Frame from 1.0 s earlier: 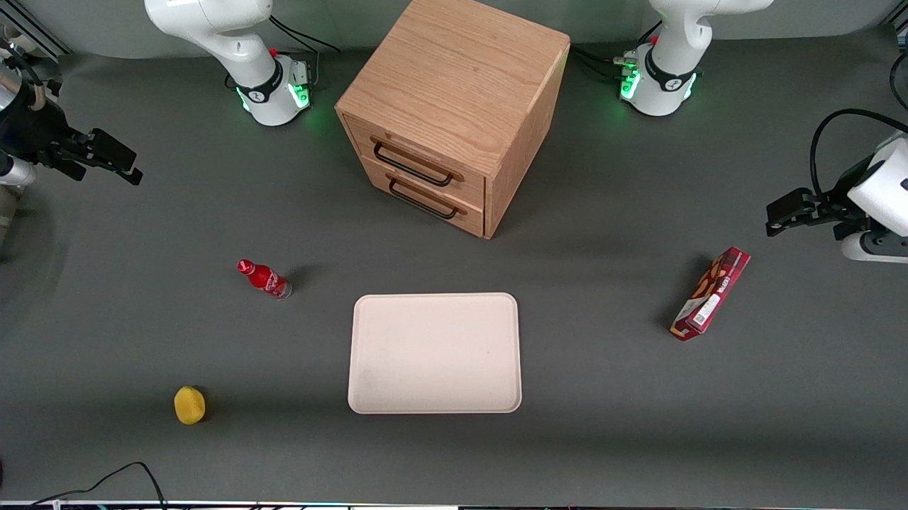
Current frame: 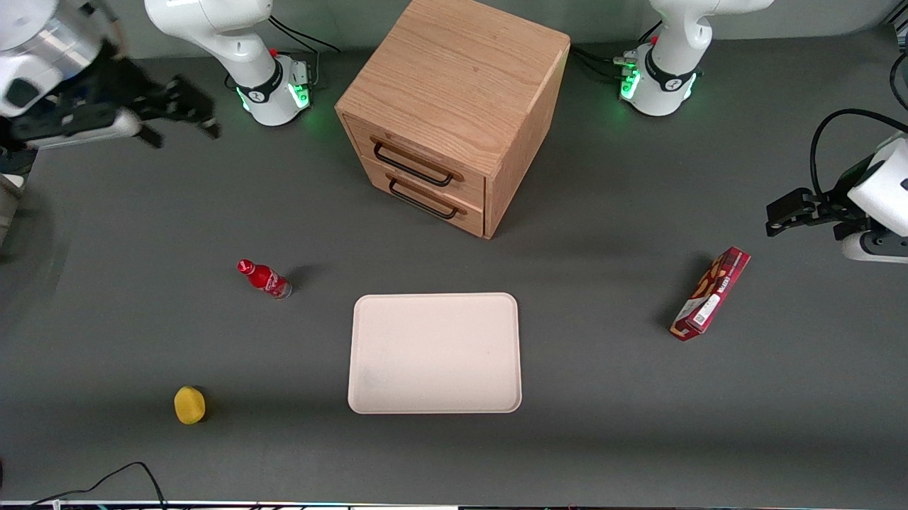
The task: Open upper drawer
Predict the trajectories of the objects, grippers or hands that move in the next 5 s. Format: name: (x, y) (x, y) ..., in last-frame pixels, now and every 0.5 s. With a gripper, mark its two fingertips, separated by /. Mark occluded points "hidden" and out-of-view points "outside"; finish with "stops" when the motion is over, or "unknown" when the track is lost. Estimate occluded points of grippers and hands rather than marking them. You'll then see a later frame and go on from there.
wooden upper drawer with black handle: (447, 108) (447, 108) (447, 108) (447, 108) (447, 108) (445, 111) (436, 126) (417, 158) (399, 188) (386, 211) (386, 211)
gripper: (163, 144)/(216, 135) (288, 141)/(328, 102) (355, 177)/(380, 133) (383, 194)/(407, 155) (397, 201)/(421, 164) (400, 207)/(423, 172) (389, 232)/(414, 197) (364, 263)/(389, 229) (340, 295)/(364, 260) (312, 308)/(337, 272) (264, 256)/(303, 222)

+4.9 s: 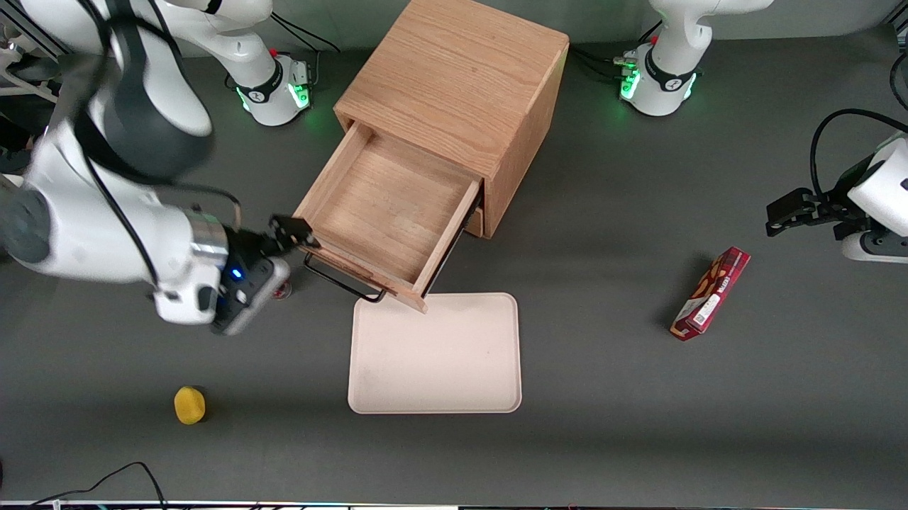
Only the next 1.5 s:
gripper: (281, 279)/(315, 242) (169, 207)/(226, 190) (118, 157)/(172, 155) unknown

